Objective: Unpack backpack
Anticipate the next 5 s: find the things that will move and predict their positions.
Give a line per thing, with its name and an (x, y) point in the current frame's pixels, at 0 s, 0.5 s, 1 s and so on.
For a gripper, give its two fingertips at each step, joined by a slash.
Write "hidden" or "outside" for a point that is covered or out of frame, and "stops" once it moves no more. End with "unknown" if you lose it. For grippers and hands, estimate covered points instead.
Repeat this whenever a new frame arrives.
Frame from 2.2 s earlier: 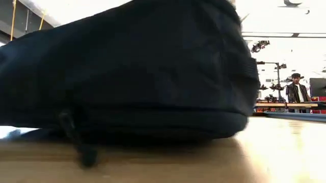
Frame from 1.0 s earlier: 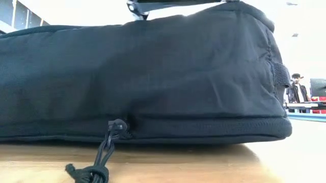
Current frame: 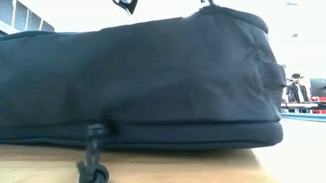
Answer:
black zippered fabric bag: (140, 84) (140, 83) (146, 85) (177, 94) (199, 95) (202, 95) (205, 95) (200, 92) (183, 86) (166, 80) (156, 83)
robot's left gripper: outside outside outside (48, 54)/(48, 54) (36, 21)/(35, 21) (100, 69)/(104, 64) (95, 80)/(96, 80) (62, 69)/(62, 69) (50, 48)/(50, 52) (56, 43)/(58, 49) (62, 45)/(64, 51)
robot's right gripper: outside (212, 16)/(191, 11) (245, 59)/(245, 59) (288, 79)/(288, 79) (268, 74)/(268, 74) (264, 72)/(264, 72) (265, 73)/(265, 73) (265, 72)/(265, 72) (160, 15)/(159, 18) outside (177, 79)/(150, 52)

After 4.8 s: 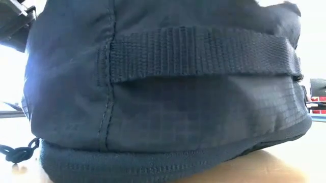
black zippered fabric bag: (163, 80) (145, 87) (148, 82) (145, 84) (136, 93) (151, 94) (165, 96) (186, 91) (193, 89) (189, 91) (177, 101)
robot's left gripper: (60, 45)/(61, 51) (61, 47)/(61, 54) (40, 52)/(38, 61) (48, 37)/(45, 45) (71, 34)/(72, 41) (70, 40)/(74, 45) (46, 44)/(50, 48) (81, 47)/(84, 47) (95, 61)/(96, 63) (94, 97)/(94, 97) (124, 108)/(124, 108)
robot's right gripper: (216, 7)/(166, 11) (158, 46)/(153, 41) outside (123, 29)/(123, 29) (143, 71)/(144, 71) (155, 56)/(154, 57) (156, 103)/(150, 105) (229, 66)/(220, 66) (203, 27)/(189, 26) (181, 73)/(163, 52) (164, 98)/(152, 76)

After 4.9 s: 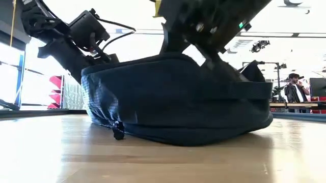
black zippered fabric bag: (177, 100) (176, 103) (177, 99) (184, 90) (184, 90) (184, 90) (184, 90) (185, 92) (189, 98) (190, 98) (179, 98)
blue plastic case: hidden hidden (155, 69) (142, 19) hidden hidden hidden hidden hidden hidden hidden
robot's left gripper: (123, 104)/(123, 104) (131, 116)/(131, 116) (109, 111)/(109, 111) (86, 112)/(86, 112) (105, 87)/(105, 87) (116, 70)/(116, 70) (111, 35)/(111, 35) (143, 43)/(143, 43) (145, 105)/(145, 105) (147, 103)/(147, 103) (118, 101)/(118, 101)
robot's right gripper: (167, 96)/(155, 74) (147, 94)/(138, 73) (150, 81)/(146, 69) outside (225, 75)/(226, 69) (209, 100)/(212, 89) (207, 69)/(209, 64) (211, 48)/(204, 75) (206, 78)/(206, 104) (201, 83)/(201, 101) (198, 42)/(198, 44)

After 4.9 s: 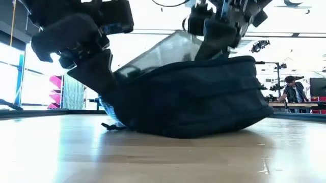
black zippered fabric bag: (186, 99) (150, 95) (121, 93) (113, 91) (114, 91) (115, 91) (115, 91) (116, 92) stops
blue plastic case: hidden (215, 111) (217, 111) (234, 112) (244, 112) stops
flat gray packet: (162, 65) (197, 58) (210, 77) (212, 91) (218, 84) (214, 85) (197, 100) (194, 107) (192, 115) stops
robot's left gripper: (123, 95)/(123, 95) (101, 110)/(101, 110) (42, 105)/(42, 105) (46, 105)/(46, 105) (47, 106)/(47, 106) (49, 106)/(49, 106) (49, 106)/(49, 106) (51, 106)/(51, 106) (53, 107)/(53, 107) stops
robot's right gripper: (197, 58)/(196, 60) (218, 29)/(218, 30) (223, 73)/(224, 74) (224, 92)/(225, 93) (243, 57)/(243, 57) (222, 85)/(222, 86) (206, 106)/(209, 110) (207, 102)/(210, 107) (209, 99)/(214, 104) (252, 87)/(255, 86) (268, 111)/(269, 111)

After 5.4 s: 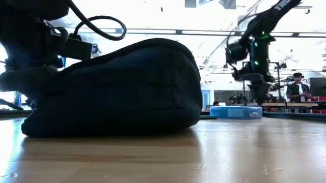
black zippered fabric bag: (119, 93) (122, 94) (134, 97) (146, 100) (154, 101) (156, 100) (158, 99) (175, 100) (196, 100) (187, 101) (157, 101)
white mesh pouch with teal trim: hidden hidden hidden hidden hidden hidden (149, 38) (174, 29) (206, 17) (227, 19) (240, 28)
robot's left gripper: (56, 108)/(56, 108) (58, 111)/(58, 111) (92, 108)/(92, 108) (98, 103)/(97, 103) (120, 60)/(120, 58) (120, 53)/(118, 51) (131, 56)/(130, 55) (110, 76)/(111, 77) (137, 42)/(139, 41) (229, 42)/(232, 41) (194, 92)/(202, 94)
robot's right gripper: (259, 105)/(260, 104) (240, 104)/(239, 105) (207, 49)/(202, 50) (216, 115)/(190, 105) (170, 118)/(160, 96) (157, 106)/(156, 106) (157, 23)/(157, 23) outside outside outside outside

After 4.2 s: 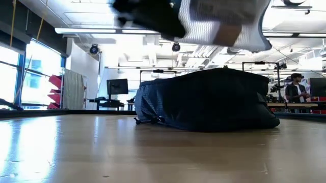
black zippered fabric bag: (205, 101) (175, 101) (145, 101) (119, 101) (98, 102) (80, 102) stops
white mesh pouch with teal trim: (219, 13) (232, 22) (245, 32) (235, 41) (189, 49) (154, 59) (157, 73) (180, 95) (178, 103) (156, 101) (148, 98)
robot's left gripper: (188, 21)/(189, 20) (225, 49)/(233, 47) (145, 105)/(146, 106) (68, 92)/(68, 94) (54, 58)/(62, 63) (95, 31)/(100, 29) (135, 19)/(139, 6) (193, 23)/(201, 16) (121, 99)/(121, 105) (174, 29)/(177, 19) (192, 36)/(194, 35)
robot's right gripper: outside outside outside outside outside outside (157, 40)/(153, 37) outside (273, 67)/(240, 52) (211, 111)/(196, 87) (200, 88)/(199, 86)

